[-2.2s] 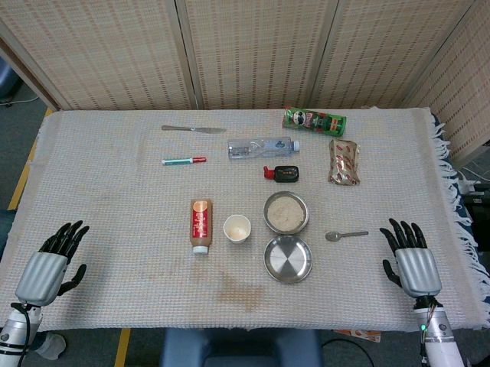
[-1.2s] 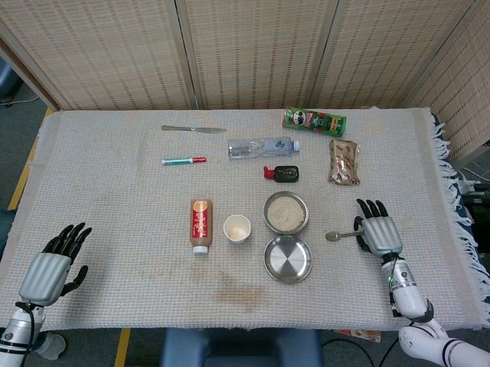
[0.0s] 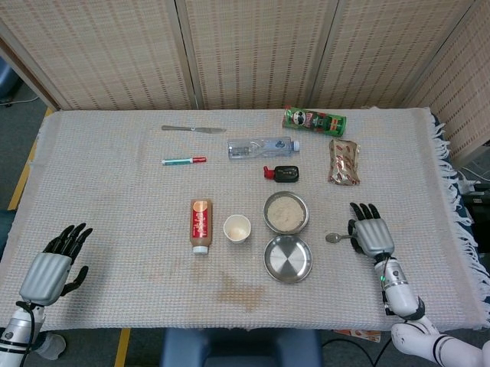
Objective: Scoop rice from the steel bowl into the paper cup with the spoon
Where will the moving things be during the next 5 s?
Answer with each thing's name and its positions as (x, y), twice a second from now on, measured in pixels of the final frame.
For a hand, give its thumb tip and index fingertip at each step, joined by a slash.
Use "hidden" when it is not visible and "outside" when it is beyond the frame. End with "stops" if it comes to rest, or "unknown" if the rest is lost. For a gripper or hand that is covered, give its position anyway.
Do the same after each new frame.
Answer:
metal spoon: (345, 237) (345, 237) (342, 230) (328, 214) (307, 198) (298, 197) (291, 204) (292, 208) (292, 210) (281, 208) (259, 210)
right robot hand: (353, 239)/(350, 233) (352, 238)/(350, 233) (350, 231)/(347, 225) (335, 214)/(332, 208) (310, 199)/(306, 192) (301, 197)/(297, 191) (296, 202)/(292, 196) (297, 207)/(292, 201) (299, 207)/(294, 200) (289, 206)/(284, 197) (267, 208)/(262, 200)

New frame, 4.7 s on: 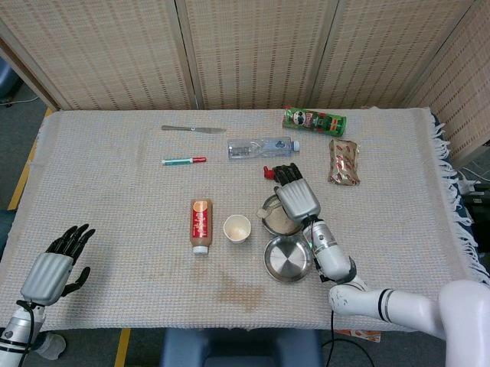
metal spoon: (274, 207) (249, 213) (247, 214) (246, 210) (243, 211) (236, 214) (238, 215) (250, 215) (265, 226) (278, 254) (285, 259)
right robot hand: (282, 205)/(277, 196) (256, 210)/(252, 202) (252, 211)/(247, 204) (251, 209)/(247, 203) (247, 209)/(243, 206) (240, 211)/(235, 209) (241, 212)/(236, 211) (254, 212)/(249, 209) (269, 224)/(264, 216) (285, 253)/(280, 245) (293, 261)/(286, 250)

